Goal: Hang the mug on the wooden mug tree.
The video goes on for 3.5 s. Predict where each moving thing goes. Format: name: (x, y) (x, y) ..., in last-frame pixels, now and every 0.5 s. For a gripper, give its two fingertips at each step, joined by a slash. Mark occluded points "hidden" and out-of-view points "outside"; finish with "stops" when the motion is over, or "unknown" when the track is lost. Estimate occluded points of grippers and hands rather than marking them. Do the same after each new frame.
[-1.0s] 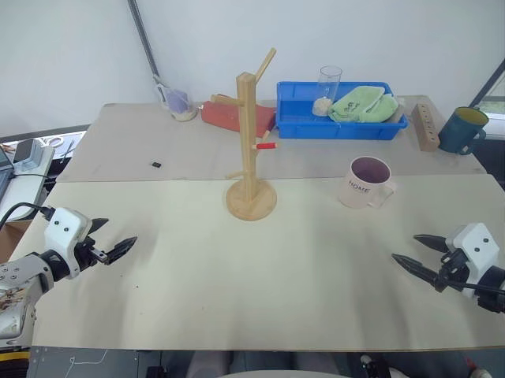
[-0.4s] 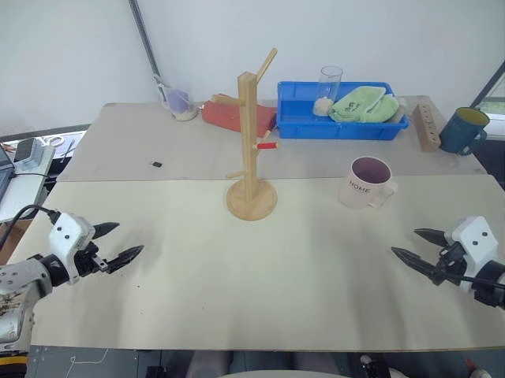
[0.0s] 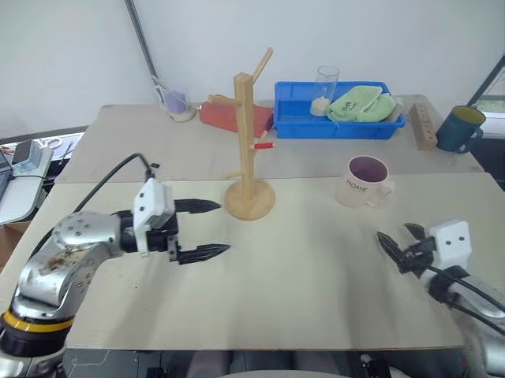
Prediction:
pink HOME mug: (366, 183) (366, 183) (366, 183) (355, 194) (317, 185) (286, 172) (274, 169) (267, 167)
left gripper: (221, 206)/(230, 246) (248, 212)/(253, 255) (250, 206)/(256, 250) (228, 202)/(238, 240) (190, 197)/(205, 229) (195, 183)/(211, 218) (201, 172)/(218, 207) (211, 159)/(227, 195)
right gripper: (404, 224)/(377, 232) (405, 208)/(379, 209) (393, 200)/(374, 202) (380, 198)/(366, 203) (335, 168)/(328, 176) (303, 151)/(297, 161) (291, 147)/(286, 157) (282, 145)/(277, 155)

